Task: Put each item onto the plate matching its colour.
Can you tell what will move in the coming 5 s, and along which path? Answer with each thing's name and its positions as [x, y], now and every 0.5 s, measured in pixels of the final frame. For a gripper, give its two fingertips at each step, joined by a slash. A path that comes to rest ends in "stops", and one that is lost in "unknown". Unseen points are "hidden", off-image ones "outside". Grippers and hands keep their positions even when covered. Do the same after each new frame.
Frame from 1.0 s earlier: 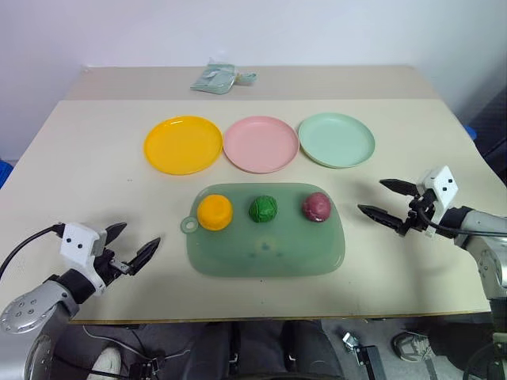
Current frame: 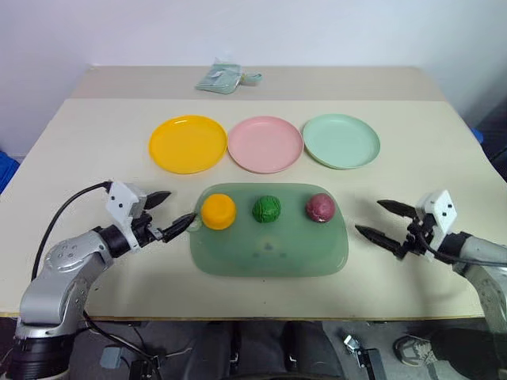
yellow-orange toy fruit: [218, 211] [206, 188] [190, 158] [175, 136] [172, 141] [169, 141] [169, 141] [169, 141] [159, 142] [168, 142] [162, 143]
green toy cabbage: [267, 209] [268, 209] [269, 208] [271, 208] [264, 208] [253, 201] [253, 201] [258, 174] [337, 143] [343, 149] [339, 147]
purple-red toy onion: [321, 207] [321, 207] [321, 207] [324, 208] [321, 208] [328, 207] [328, 207] hidden [321, 205] [326, 207] [302, 190]
left gripper: [171, 192]/[197, 212] [183, 179]/[206, 198] [177, 157]/[204, 170] [164, 132]/[187, 142] [158, 142]/[187, 159] [223, 205]/[242, 236] [189, 206]/[209, 233] [196, 205]/[216, 234] [215, 206]/[235, 237] [223, 218]/[241, 250] [220, 207]/[239, 237]
right gripper: [376, 201]/[354, 226] [360, 209]/[340, 237] [345, 207]/[324, 236] [321, 179]/[300, 209] [286, 181]/[267, 209] [268, 198]/[265, 207] [258, 181]/[240, 209] [257, 165]/[246, 179] [326, 134]/[316, 142] [322, 186]/[307, 214] [302, 175]/[287, 195]

